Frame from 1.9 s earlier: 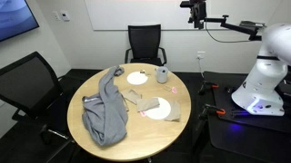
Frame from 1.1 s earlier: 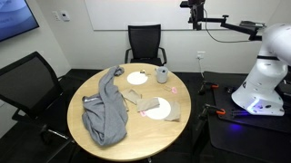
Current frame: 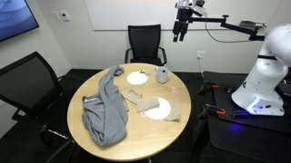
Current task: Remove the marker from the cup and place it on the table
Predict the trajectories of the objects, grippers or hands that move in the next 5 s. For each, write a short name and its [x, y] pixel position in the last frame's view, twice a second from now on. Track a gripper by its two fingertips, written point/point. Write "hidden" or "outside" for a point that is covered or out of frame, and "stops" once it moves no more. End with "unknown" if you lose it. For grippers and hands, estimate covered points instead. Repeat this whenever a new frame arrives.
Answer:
gripper: [181, 41]/[175, 42] [177, 45]/[169, 45] [175, 49]/[166, 49] [174, 52]/[165, 51] [176, 53]/[166, 53] [177, 56]/[166, 56] [174, 57]/[164, 57] [172, 57]/[162, 57] [169, 61]/[164, 61] [168, 64]/[163, 65] [167, 67]/[162, 67]

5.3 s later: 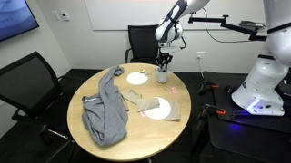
white marker with black cap: [162, 75] [162, 75] [161, 75] [161, 73] [165, 66] [166, 55] [157, 54] [151, 62] [148, 73] [144, 84] [143, 93]
gripper: [166, 68]/[162, 68] [165, 70]/[161, 71] [164, 71]/[162, 71] [164, 69]/[162, 69] [169, 60]/[167, 61] [171, 50]/[169, 51] [163, 47]/[161, 48] [156, 57]/[155, 59] [151, 71]/[150, 73] [151, 80]/[151, 82] [150, 81]/[151, 84]

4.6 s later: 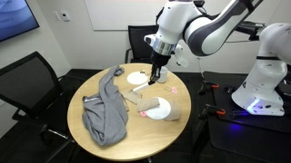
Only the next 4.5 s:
white marker with black cap: [144, 86] [143, 95] [142, 105] [143, 112] [144, 119] [142, 117] [141, 118] [141, 122] [141, 125] [141, 125]
gripper: [151, 80]/[151, 82] [149, 82]/[149, 85] [148, 96]/[148, 99] [153, 107]/[154, 111] [152, 113]/[154, 116] [149, 111]/[150, 114] [147, 112]/[147, 114] [147, 117]/[148, 120] [145, 114]/[148, 124] [141, 107]/[146, 122]

